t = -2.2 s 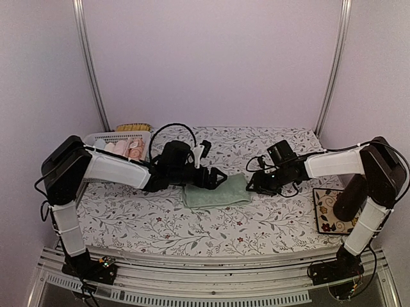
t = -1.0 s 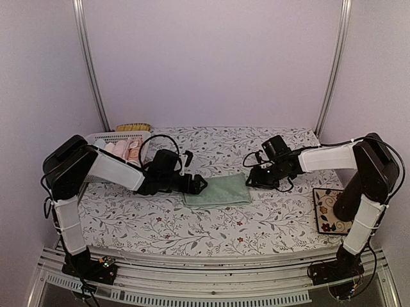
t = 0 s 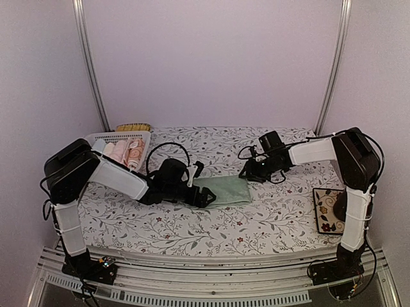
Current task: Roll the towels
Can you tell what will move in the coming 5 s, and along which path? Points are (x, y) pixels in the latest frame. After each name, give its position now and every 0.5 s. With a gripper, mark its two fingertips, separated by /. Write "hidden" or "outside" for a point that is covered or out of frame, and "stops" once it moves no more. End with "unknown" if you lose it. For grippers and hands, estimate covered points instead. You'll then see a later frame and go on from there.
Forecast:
green towel: (218, 192) (218, 192) (218, 192) (217, 189) (217, 184) stops
robot's left gripper: (197, 193)/(215, 198) (201, 188)/(219, 195) (207, 212)/(225, 221) (194, 199)/(213, 205) (193, 179)/(211, 183) (175, 161)/(196, 166) (170, 144)/(192, 158) (207, 189)/(213, 212) (223, 200)/(223, 216) (222, 202)/(223, 210) (219, 199)/(220, 205)
robot's right gripper: (240, 176)/(247, 178) (241, 167)/(252, 170) (232, 157)/(243, 158) (231, 171)/(242, 173) (233, 192)/(243, 193) (247, 182)/(262, 180) (259, 168)/(281, 165) (266, 160)/(288, 158) (265, 161)/(287, 159) (267, 159)/(289, 156) (267, 163)/(288, 154)

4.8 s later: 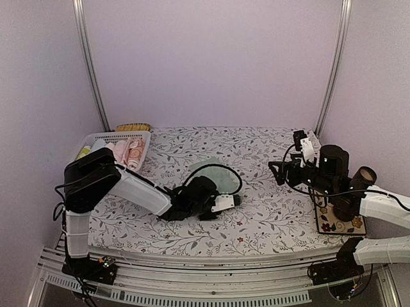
green towel: (215, 184) (210, 187) (208, 193) (208, 195) (208, 196) (207, 197) (205, 198) (205, 197) stops
robot's left gripper: (219, 197)/(220, 206) (216, 206)/(216, 206) (207, 214)/(207, 215) (206, 216)/(206, 216) (205, 218)/(205, 218) (202, 218)/(202, 221) (190, 196)/(193, 209) (194, 201)/(198, 217) (201, 213)/(203, 227) (204, 214)/(205, 218) (205, 218)/(205, 219)
robot's right gripper: (269, 163)/(290, 156) (258, 178)/(277, 160) (242, 214)/(248, 185) (226, 230)/(225, 205) (219, 227)/(216, 209) (216, 214)/(216, 213) (215, 218)/(215, 218) (219, 217)/(220, 217) (220, 215)/(220, 215) (220, 215)/(220, 214) (224, 214)/(227, 207)

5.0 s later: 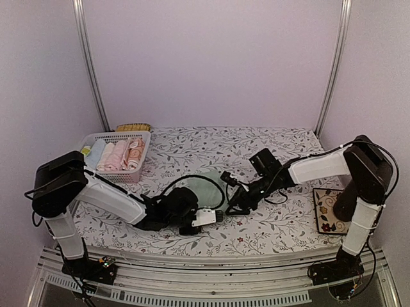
green towel: (206, 194) (208, 193) (209, 195) (208, 196) (206, 197) (205, 200) (207, 203) (207, 203) (207, 203) (209, 203) (211, 203)
robot's left gripper: (204, 217)/(204, 219) (201, 210)/(201, 211) (204, 214)/(204, 214) (202, 213)/(203, 214) (198, 210)/(199, 215) (184, 207)/(189, 219) (189, 211)/(193, 226) (195, 219)/(197, 233) (201, 223)/(201, 224) (205, 223)/(205, 224) (207, 222)/(207, 223)
robot's right gripper: (227, 213)/(230, 205) (235, 232)/(235, 210) (230, 222)/(229, 202) (222, 215)/(219, 201) (218, 210)/(218, 209) (216, 221)/(216, 219) (216, 223)/(216, 222) (219, 224)/(219, 223) (219, 224)/(219, 223) (227, 225)/(227, 215) (236, 212)/(241, 187)

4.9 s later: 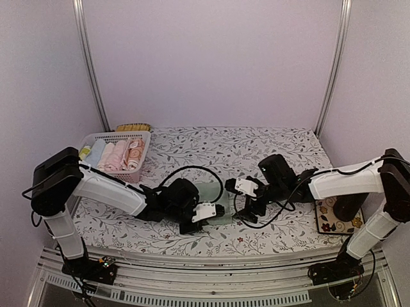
robot's left gripper: (206, 222)/(206, 223) (210, 219)/(210, 219) (211, 215)/(212, 216) (211, 211)/(211, 211) (211, 211)/(211, 211) (210, 210)/(211, 211) (198, 199)/(202, 205) (185, 195)/(189, 206) (196, 203)/(199, 215) (202, 216)/(202, 228) (203, 205)/(204, 226)
robot's right gripper: (234, 216)/(238, 191) (240, 191)/(252, 163) (242, 178)/(258, 150) (235, 219)/(233, 194) (230, 216)/(227, 198) (228, 208)/(227, 206) (228, 212)/(228, 209) (225, 213)/(225, 211) (226, 218)/(226, 216) stops

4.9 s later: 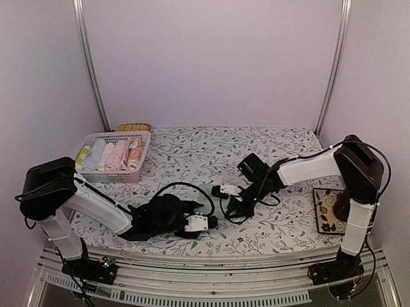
green towel: (214, 202) (215, 202) (217, 202) (219, 201) (221, 199) (222, 197) (222, 196) (221, 196) (220, 198) (217, 202) (215, 204)
robot's left gripper: (202, 206)/(204, 226) (207, 207)/(207, 223) (208, 213)/(208, 215) (211, 212)/(211, 215) (216, 210)/(216, 212) (215, 210)/(215, 211) (214, 209)/(214, 209) (213, 209)/(213, 209) (199, 202)/(203, 215) (195, 198)/(199, 223) (203, 203)/(205, 229)
robot's right gripper: (227, 217)/(227, 215) (227, 217)/(227, 215) (227, 218)/(228, 214) (237, 216)/(241, 199) (245, 204)/(252, 183) (242, 213)/(244, 190) (236, 215)/(234, 195) (232, 205)/(231, 200) (230, 207)/(230, 204) (226, 211)/(226, 208) (225, 212)/(225, 209)

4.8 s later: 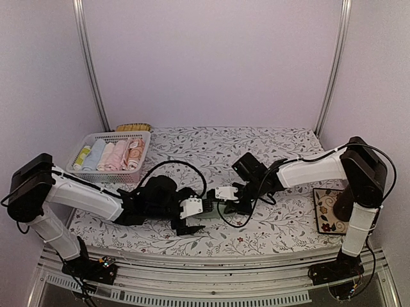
green towel: (215, 204) (215, 204) (215, 204) (218, 204) (221, 202) (223, 200) (223, 202) (223, 204) (222, 207) stops
robot's left gripper: (201, 199)/(204, 227) (205, 203)/(206, 227) (208, 206)/(208, 216) (211, 210)/(212, 215) (216, 207)/(216, 212) (217, 206)/(218, 209) (217, 205)/(218, 208) (213, 202)/(217, 211) (195, 179)/(206, 192) (190, 170)/(205, 181) (206, 193)/(218, 195)
robot's right gripper: (225, 212)/(225, 209) (225, 212)/(225, 209) (225, 211)/(225, 209) (237, 218)/(237, 202) (246, 208)/(250, 187) (237, 214)/(237, 193) (227, 209)/(226, 196) (226, 205)/(225, 202) (226, 211)/(225, 208) (227, 216)/(226, 213) (228, 216)/(227, 213)

